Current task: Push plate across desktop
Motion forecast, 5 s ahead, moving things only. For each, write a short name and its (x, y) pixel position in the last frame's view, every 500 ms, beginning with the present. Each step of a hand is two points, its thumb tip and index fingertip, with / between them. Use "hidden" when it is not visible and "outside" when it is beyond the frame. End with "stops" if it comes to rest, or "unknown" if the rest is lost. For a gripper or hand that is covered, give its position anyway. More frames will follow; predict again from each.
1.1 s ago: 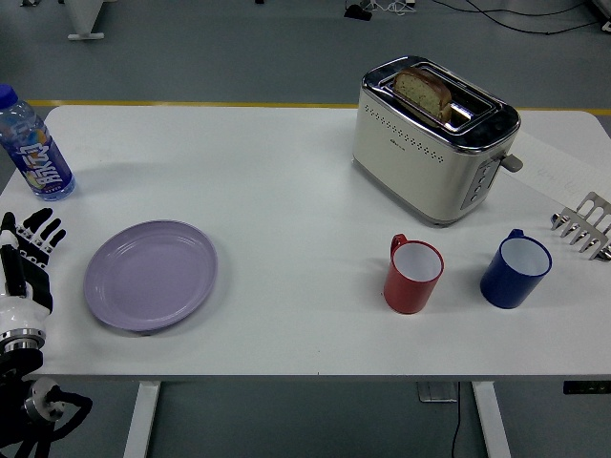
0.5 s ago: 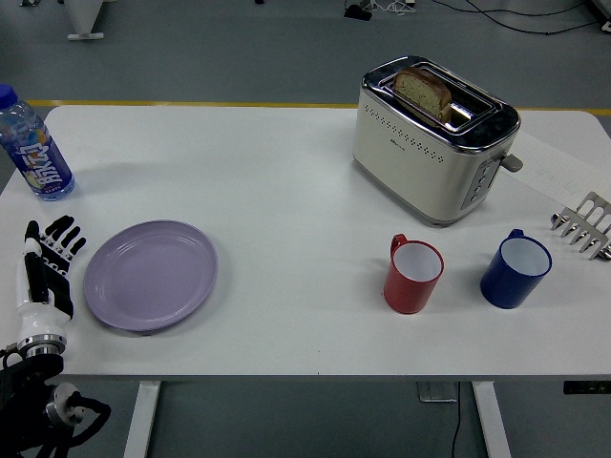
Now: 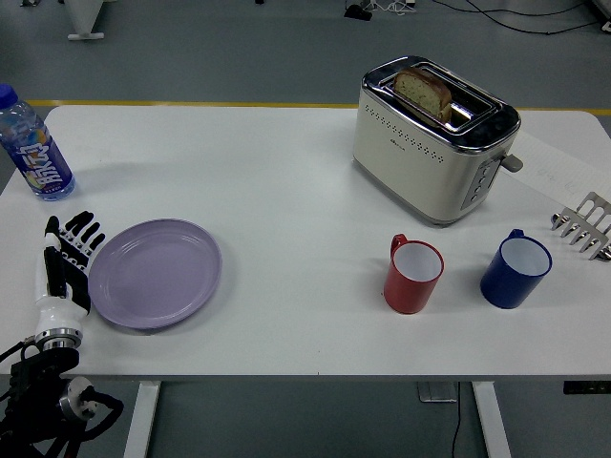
purple plate: (155, 274) (168, 269) (194, 267) (222, 272) (252, 284) (280, 297) (304, 308) (314, 312) stops
black and white robot hand: (53, 219)/(90, 214) (70, 215)/(105, 211) (101, 212)/(135, 208) (134, 216)/(168, 213) (169, 224)/(204, 222) (201, 228)/(236, 227) (228, 231)/(263, 232) (229, 228)/(265, 228) (179, 207)/(214, 206) (103, 186)/(136, 184) (76, 197)/(110, 198)

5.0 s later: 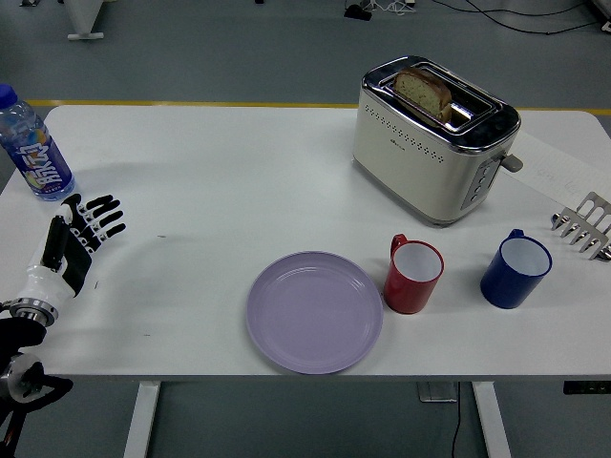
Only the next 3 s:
black and white robot hand: (76, 197)/(110, 198) (28, 187)/(63, 187) (6, 183)/(44, 182) (0, 183)/(34, 180) (0, 180)/(23, 174) stops

